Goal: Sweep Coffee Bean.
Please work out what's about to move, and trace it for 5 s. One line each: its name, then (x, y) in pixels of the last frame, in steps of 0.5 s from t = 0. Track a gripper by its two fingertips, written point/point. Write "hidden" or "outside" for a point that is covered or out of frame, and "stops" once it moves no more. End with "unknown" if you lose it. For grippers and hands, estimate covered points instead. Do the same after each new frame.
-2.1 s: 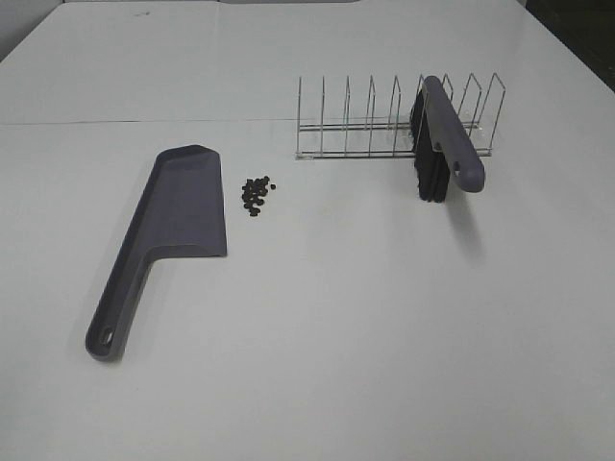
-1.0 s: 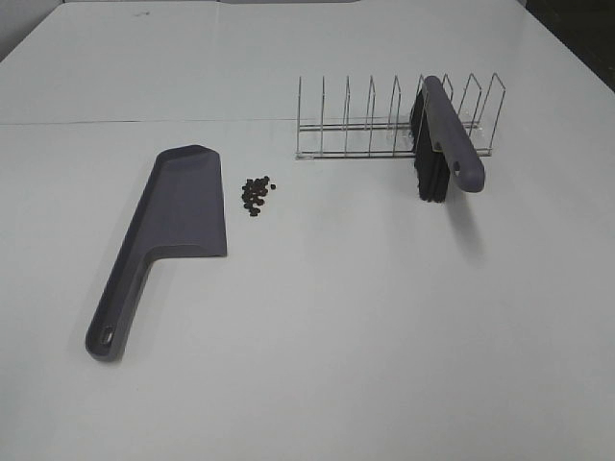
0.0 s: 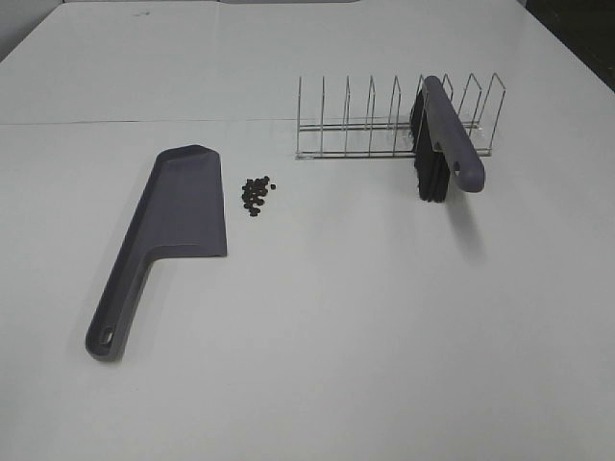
left gripper: outside outside outside outside outside outside outside (6, 193)/(78, 180) (47, 241)/(115, 232) (81, 274)/(139, 269) (96, 281)/(141, 280)

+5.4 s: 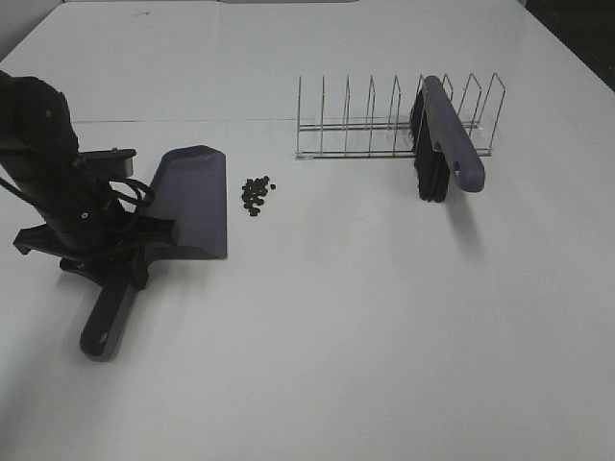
gray dustpan: (165, 233) (159, 220) (152, 206) (148, 202) (147, 202) (147, 202) (148, 200) stops
left gripper: (109, 287)/(142, 288) (103, 275)/(137, 276) (94, 263)/(131, 264) (88, 258)/(126, 259) (87, 258)/(125, 260) (86, 258)/(125, 260) (87, 256)/(126, 258) stops
right gripper: outside outside outside outside outside outside outside outside (413, 129)/(455, 128) (416, 143)/(452, 139) (429, 144)/(457, 138)

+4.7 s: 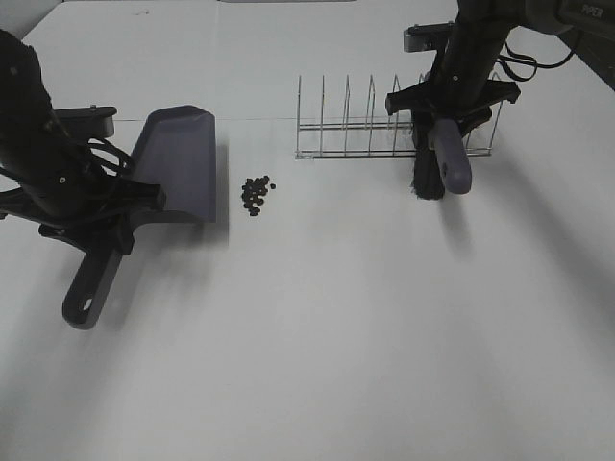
gray dustpan: (149, 196) (149, 196) (148, 196) (143, 209) (137, 228) (139, 246) (141, 253) (143, 252) stops
gray brush with black bristles: (438, 137) (451, 140) (461, 84) (470, 51) (466, 80) (436, 152) (401, 205) (341, 218) (277, 230) (305, 167) (333, 105)
left gripper: (89, 253)/(128, 255) (89, 253)/(128, 255) (89, 253)/(127, 255) (81, 263)/(120, 264) (72, 280)/(112, 283) (76, 303)/(115, 306) (78, 310)/(116, 314) (81, 308)/(119, 312) stops
right gripper: (418, 147)/(452, 142) (430, 144)/(458, 138) (439, 89)/(469, 82) (442, 58)/(475, 49) (431, 88)/(467, 79) (405, 157)/(439, 149) (375, 211)/(405, 203) (321, 219)/(348, 210) (254, 240)/(283, 230) (278, 173)/(308, 164) (303, 106)/(334, 98)

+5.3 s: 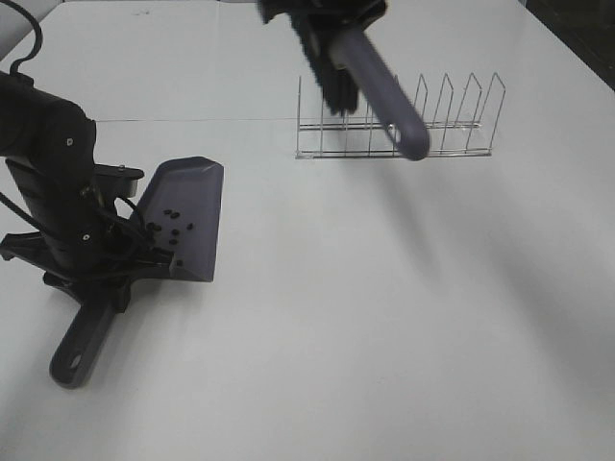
gray dustpan: (147, 251) (147, 251) (147, 251) (147, 251) (147, 251) (147, 251) (147, 251) (147, 251) (149, 249) (151, 245) (154, 241)
gray brush with black bristles: (352, 63) (480, 96) (523, 137) (510, 187) (491, 172) (473, 157) (466, 151) stops
right gripper: (319, 61)/(352, 54) (450, 101)/(484, 93) (490, 144)/(526, 136) (480, 193)/(512, 184) (462, 176)/(494, 167) (449, 162)/(479, 153) (443, 155)/(473, 147) (434, 148)/(477, 143) (440, 137)/(501, 133) (462, 122)/(535, 117) (483, 107)/(569, 101)

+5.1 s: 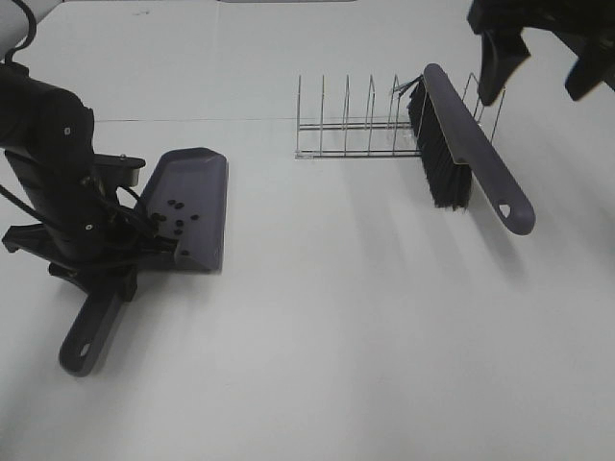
gray dustpan: (155, 240) (187, 237) (217, 234) (231, 229) stops
dark coffee beans: (163, 227) (191, 226) (217, 225) (226, 224) stops
left gripper: (90, 296)/(129, 301) (127, 293)/(164, 296) (162, 289)/(198, 291) (166, 269)/(212, 270) (115, 188)/(175, 193) (0, 34)/(23, 36) outside outside outside outside outside

